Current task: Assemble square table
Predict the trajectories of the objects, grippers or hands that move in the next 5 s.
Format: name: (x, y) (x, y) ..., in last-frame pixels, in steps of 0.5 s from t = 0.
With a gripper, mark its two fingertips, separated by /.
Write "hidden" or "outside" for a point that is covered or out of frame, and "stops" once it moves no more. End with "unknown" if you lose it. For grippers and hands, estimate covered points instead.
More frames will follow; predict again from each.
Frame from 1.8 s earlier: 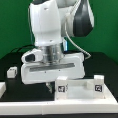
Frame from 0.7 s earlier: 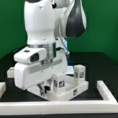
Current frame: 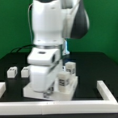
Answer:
white square tabletop: (52, 88) (55, 89) (63, 89) (64, 90) (66, 89) (61, 89) (60, 91) (65, 92) (71, 92) (74, 92) (74, 92)
gripper: (46, 93)/(47, 93) (59, 95)/(59, 94) (75, 94)/(74, 94) (77, 94)/(76, 94) (83, 94)/(82, 93) (84, 91)/(82, 91) (79, 90)/(77, 90) (84, 89)/(83, 89) (90, 89)/(88, 89) (96, 89)/(95, 89) (95, 89)/(93, 89)

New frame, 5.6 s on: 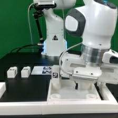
gripper: (96, 92)/(78, 90) (96, 92)/(77, 90) (89, 77)/(70, 73) (67, 69)/(49, 64) (55, 70)/(41, 64) (51, 70)/(42, 63) (36, 70)/(38, 62) (35, 70)/(42, 63) (23, 69)/(36, 64) (19, 68)/(34, 65) (18, 65)/(33, 63)

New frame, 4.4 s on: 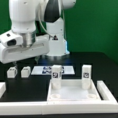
white table leg with tags: (26, 72) (26, 72) (26, 72) (26, 72) (26, 72) (26, 72) (27, 72) (29, 72) (30, 65) (29, 56) (35, 55)
gripper: (18, 68)/(33, 64) (18, 67)/(33, 64) (22, 67)/(37, 65) (22, 68)/(37, 66) (19, 67)/(34, 65) (19, 69)/(33, 67) (21, 72)/(35, 70) (26, 71)/(33, 71) (27, 71)/(33, 71) (25, 54)/(32, 52) (23, 50)/(30, 48)

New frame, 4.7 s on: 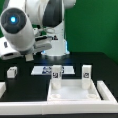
white table leg with tags: (29, 55) (39, 55) (48, 55) (55, 55) (60, 59) (91, 66) (93, 69) (94, 78) (94, 83) (94, 86) (94, 86)
gripper: (25, 55)/(32, 53) (21, 44)/(29, 43) (33, 51)/(41, 50) (49, 53)/(58, 52) (49, 55)/(58, 54) (86, 62)/(95, 61) (85, 63)/(95, 63) (91, 75)/(101, 74) (88, 80)/(98, 79) (89, 82)/(98, 81) (86, 83)/(102, 81)

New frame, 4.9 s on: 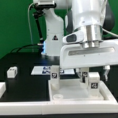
white square tabletop: (73, 92) (73, 92) (73, 92) (73, 92) (73, 92) (73, 92) (75, 92) (79, 92) stops
white table leg with tags: (94, 86) (94, 86) (94, 86) (94, 86) (93, 86) (93, 86) (95, 86) (100, 86) (98, 86) stops
gripper: (86, 82)/(102, 81) (84, 83)/(104, 81) (83, 79)/(104, 77) (81, 81)/(102, 80) (81, 84)/(102, 83) (87, 83)/(97, 84) (89, 82)/(98, 85) (98, 83)/(102, 86) (99, 81)/(106, 86) (96, 78)/(113, 84) (88, 81)/(110, 82)

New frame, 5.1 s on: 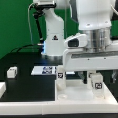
white table leg with tags: (98, 86) (98, 86) (98, 86) (99, 86) (99, 86) (99, 86) (99, 86) (100, 87) (99, 87) (98, 87) (100, 87)
gripper: (88, 82)/(110, 82) (90, 83)/(108, 83) (95, 82)/(104, 84) (97, 82)/(103, 85) (104, 82)/(106, 86) (98, 81)/(113, 86) (94, 82)/(114, 84) (95, 82)/(110, 83) (94, 82)/(104, 83) (94, 83)/(103, 84) (95, 82)/(102, 84)

